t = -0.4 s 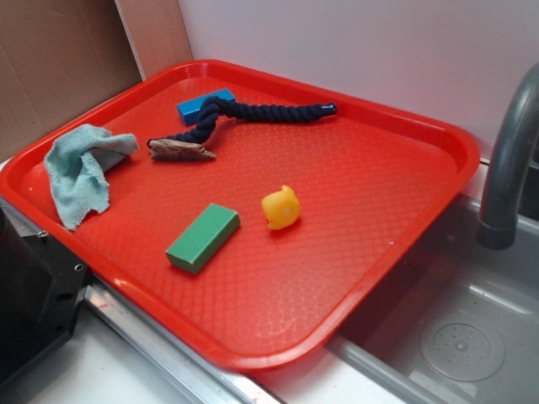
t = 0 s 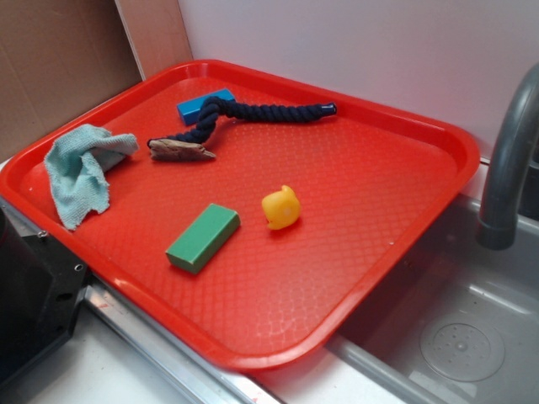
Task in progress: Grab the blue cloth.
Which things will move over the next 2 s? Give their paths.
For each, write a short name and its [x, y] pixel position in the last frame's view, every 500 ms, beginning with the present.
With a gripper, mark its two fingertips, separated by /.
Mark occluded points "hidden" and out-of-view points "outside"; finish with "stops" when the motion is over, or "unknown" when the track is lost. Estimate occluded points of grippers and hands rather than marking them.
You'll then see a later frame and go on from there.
black robot gripper: outside [12, 74]/[64, 79] [30, 109]/[70, 117] [70, 164]/[108, 186] [86, 180]/[99, 189]

